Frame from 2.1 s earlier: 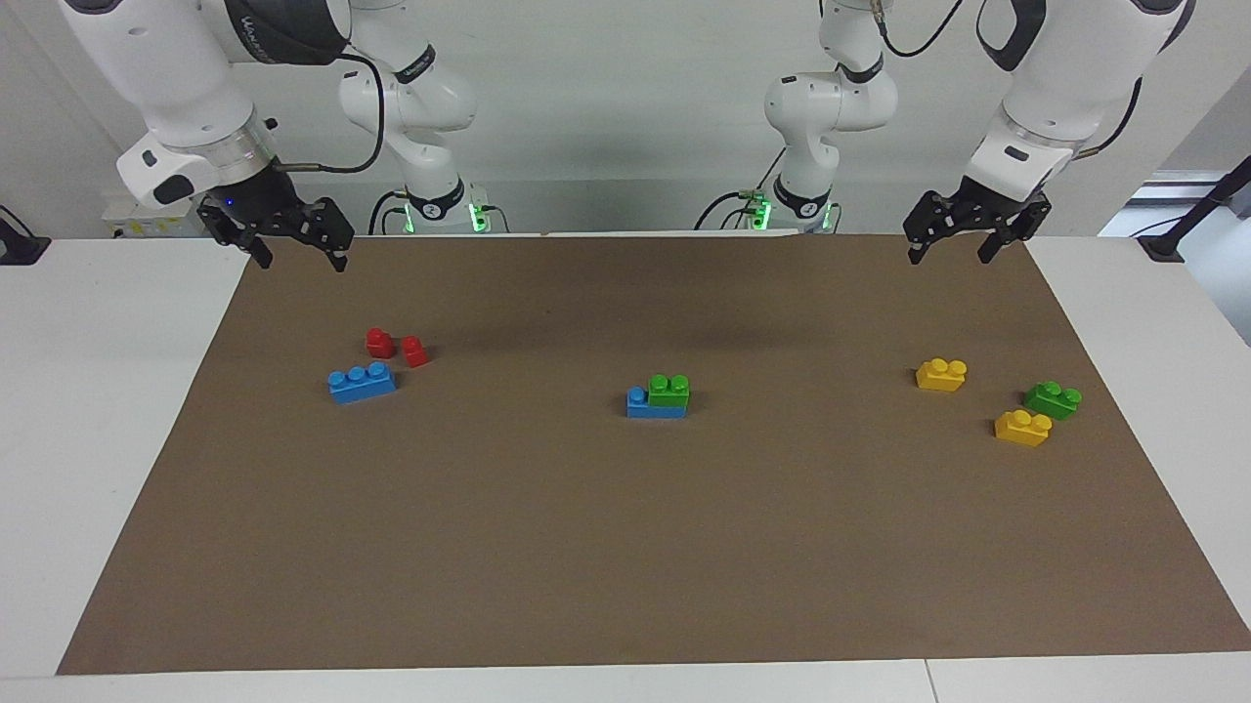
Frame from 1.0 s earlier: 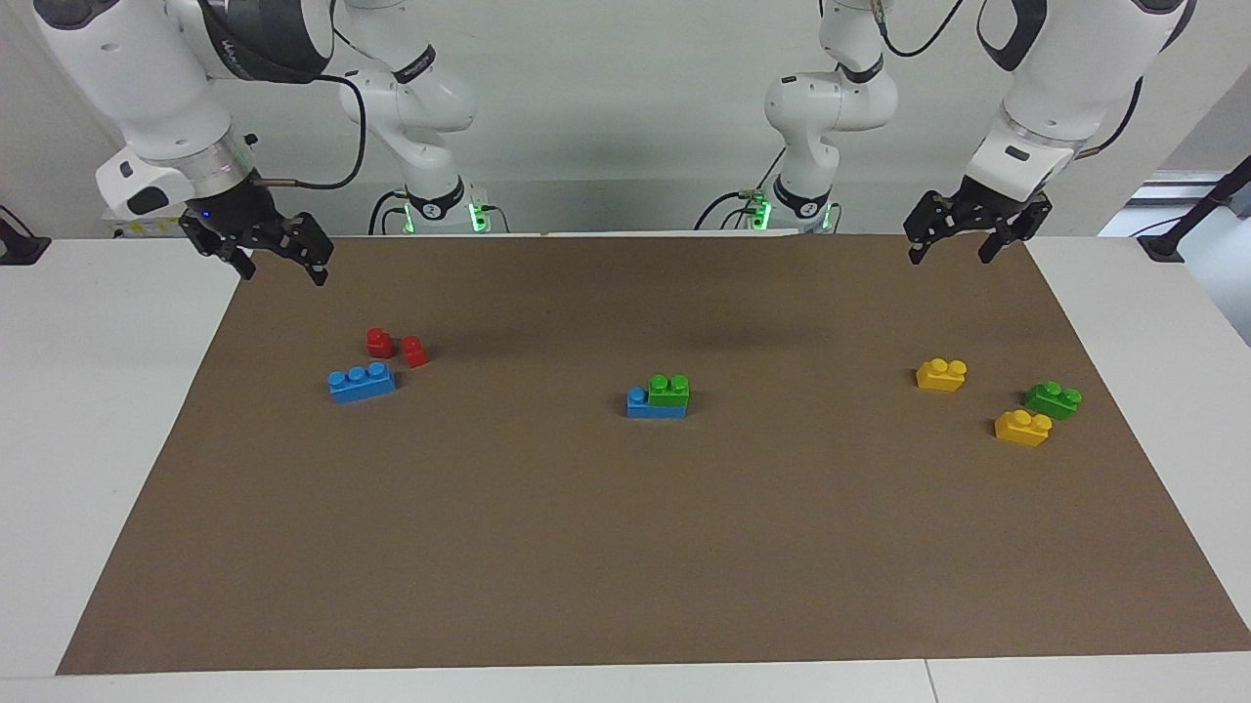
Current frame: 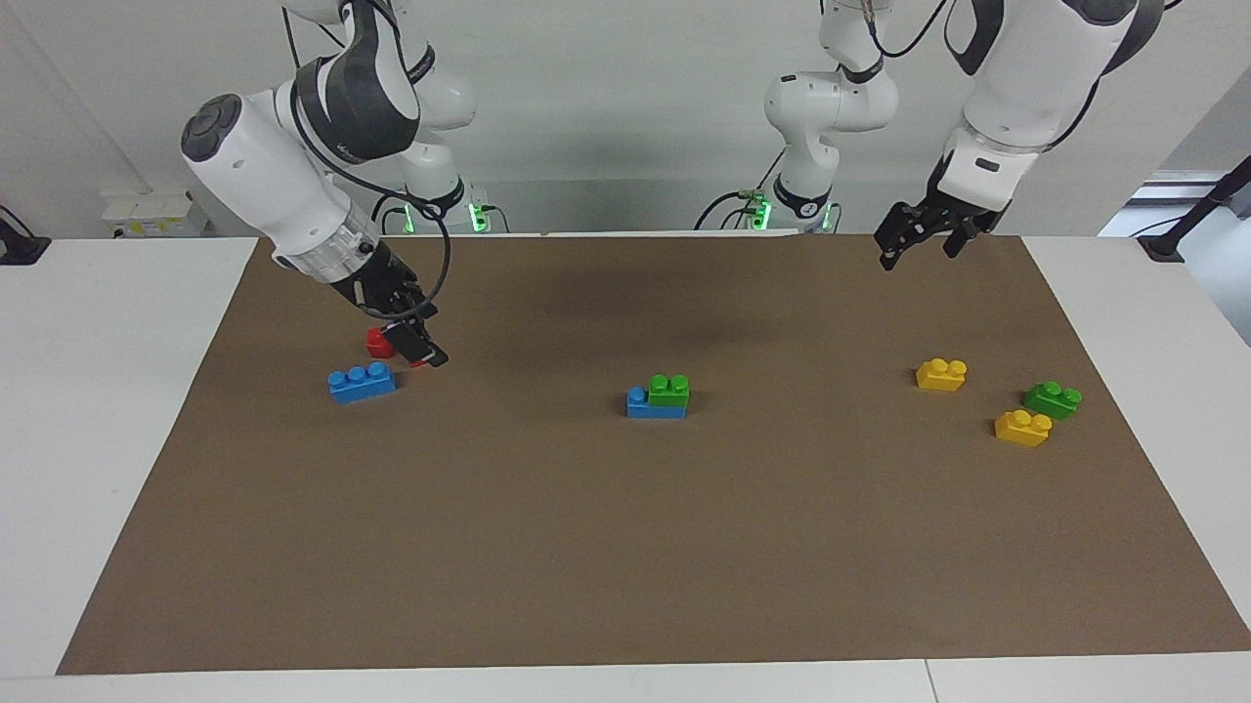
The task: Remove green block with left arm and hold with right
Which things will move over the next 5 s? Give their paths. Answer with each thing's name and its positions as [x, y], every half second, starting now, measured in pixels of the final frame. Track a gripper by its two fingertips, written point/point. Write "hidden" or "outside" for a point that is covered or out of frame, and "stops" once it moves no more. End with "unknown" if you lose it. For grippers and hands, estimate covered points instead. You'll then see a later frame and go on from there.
robot's left gripper: [893, 265]/[951, 252] [828, 284]/[869, 255] [758, 314]/[769, 275] [721, 363]/[716, 320] [703, 384]/[692, 340] [688, 407]/[675, 362] [688, 414]/[675, 370] [687, 417]/[675, 373] [688, 417]/[675, 373] [688, 417]/[675, 374] [677, 409]/[673, 392]
robot's right gripper: [430, 317]/[440, 360] [502, 331]/[508, 380] [560, 356]/[563, 406] [591, 368]/[591, 418] [623, 373]/[623, 420] [632, 379]/[632, 424] [634, 381]/[633, 425] [631, 382]/[630, 426] [640, 390]/[640, 417] [640, 397]/[640, 413] [637, 402]/[637, 418]

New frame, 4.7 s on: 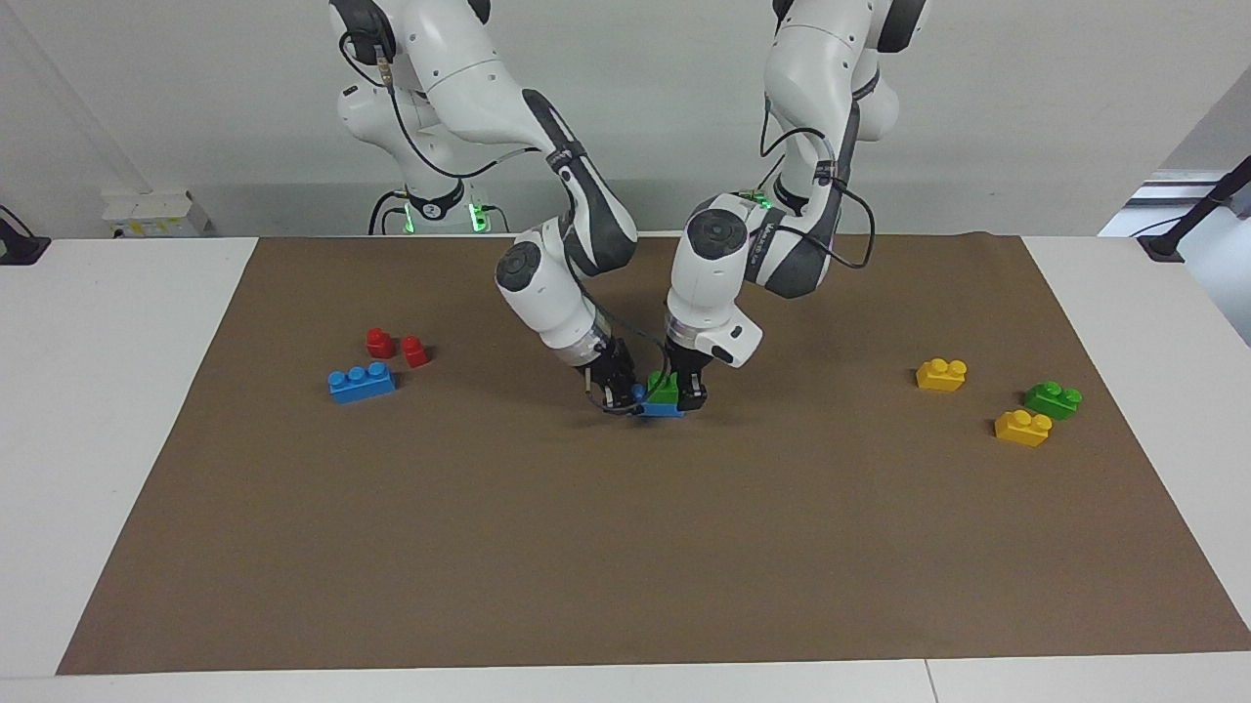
green block: [667, 389] [665, 391] [678, 391] [784, 388] [876, 393] [907, 407] [918, 423] [926, 432] stops
long blue block: [655, 402] [655, 406] [652, 410] [605, 410] [485, 417] [425, 422] [409, 423] stops
robot's left gripper: [684, 413]/[676, 381] [677, 409]/[673, 392] [716, 399]/[710, 383] [805, 405]/[799, 387] [902, 412]/[900, 394] [934, 421]/[934, 404] [933, 442]/[934, 425] [940, 454]/[942, 438] [935, 458]/[944, 436] [945, 449]/[974, 415] [954, 388]/[1001, 365]
robot's right gripper: [640, 397]/[640, 413] [637, 402]/[637, 418] [640, 402]/[639, 418] [591, 405]/[590, 422] [455, 417]/[453, 435] [407, 422]/[404, 440] [390, 419]/[387, 436] [395, 422]/[391, 439] [385, 405]/[376, 448] [338, 363]/[343, 407] [313, 299]/[351, 326]

